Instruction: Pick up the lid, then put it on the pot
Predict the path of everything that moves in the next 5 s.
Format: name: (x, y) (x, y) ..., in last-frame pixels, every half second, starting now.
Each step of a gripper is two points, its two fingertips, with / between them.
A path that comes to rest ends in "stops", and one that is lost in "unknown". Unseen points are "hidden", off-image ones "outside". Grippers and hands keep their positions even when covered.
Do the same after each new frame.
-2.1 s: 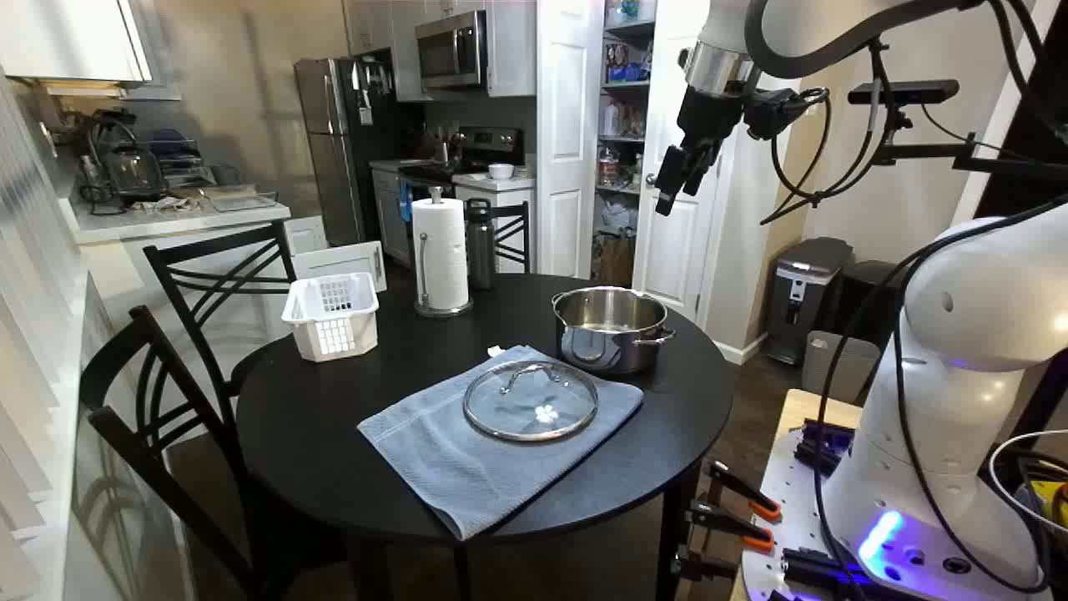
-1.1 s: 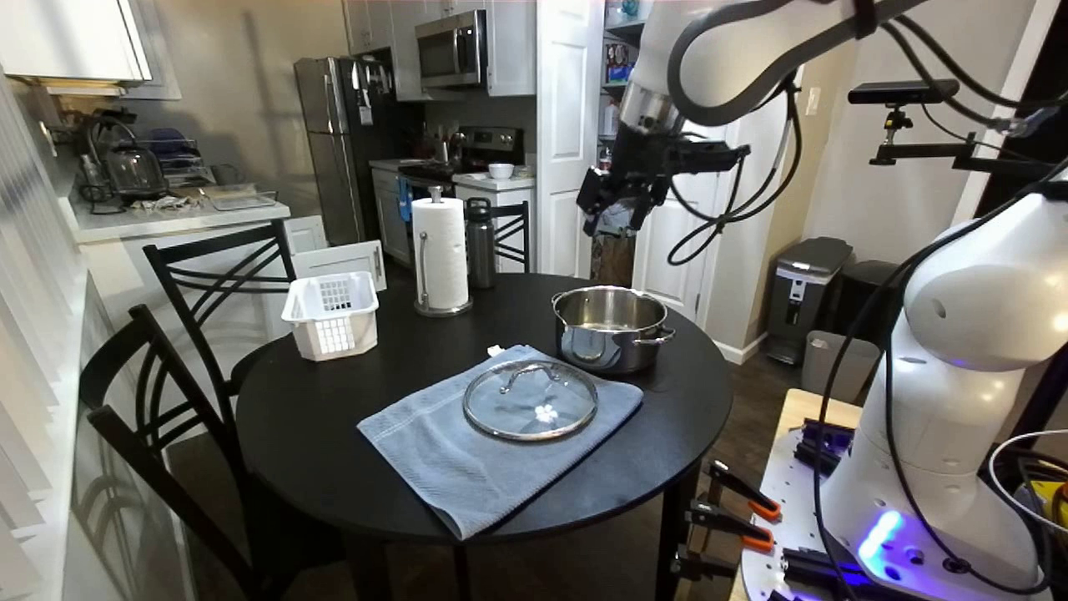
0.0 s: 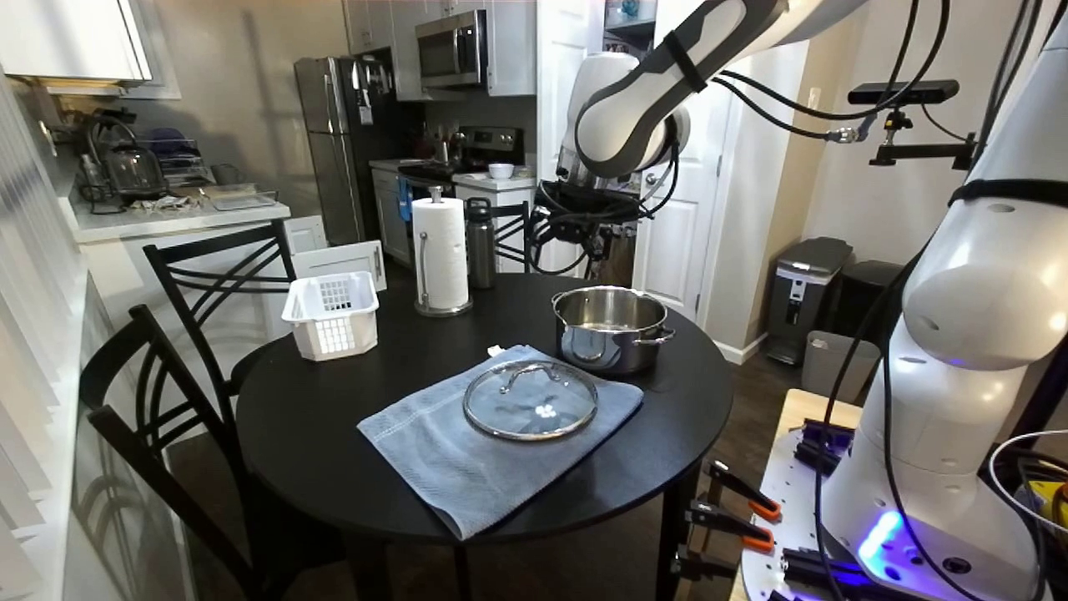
glass lid with metal handle: (531, 399) (531, 399) (531, 399) (531, 399) (531, 399) (531, 399) (531, 399) (531, 399) (528, 381) (523, 355) (519, 329)
gripper: (584, 276)/(538, 265) (555, 297)/(516, 278) (536, 347)/(509, 328) (522, 379)/(507, 358) (517, 370)/(507, 346) (531, 374)/(516, 350) (536, 381)/(518, 358) (538, 377)/(528, 364) (533, 379)/(529, 375) (526, 363)/(522, 358) (528, 311)/(525, 306)

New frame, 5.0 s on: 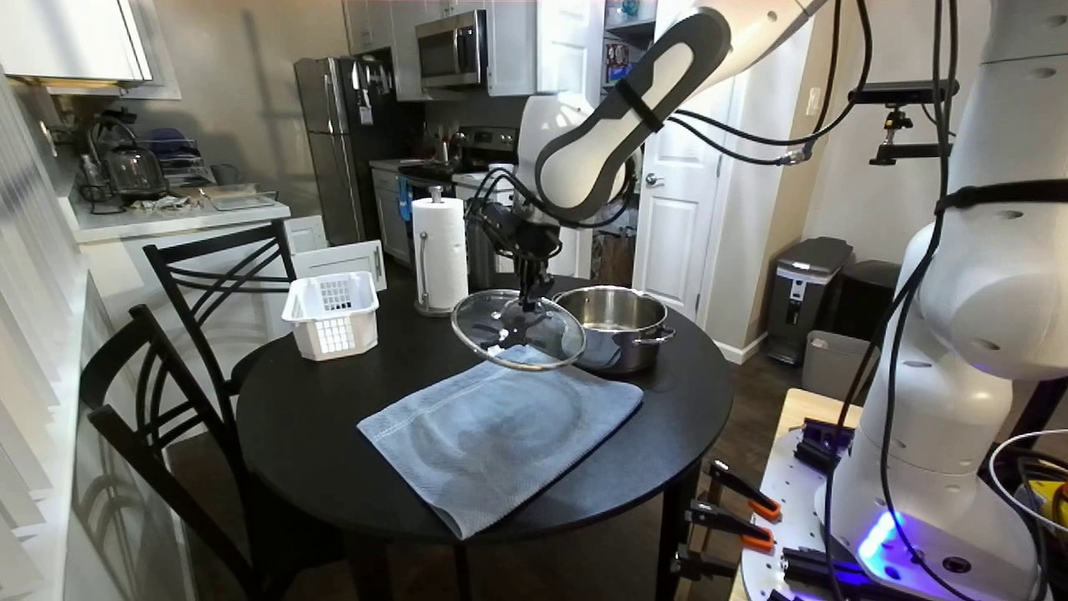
glass lid with metal handle: (519, 329) (547, 317) (575, 305) (584, 304) (601, 305) (616, 304) (629, 301) (605, 304) stops
gripper: (528, 311)/(525, 306) (564, 264)/(563, 260) (579, 283)/(581, 280) (580, 288)/(582, 285) (598, 289)/(600, 286) (615, 288)/(618, 284) (628, 284)/(630, 280) (603, 289)/(605, 285) stops

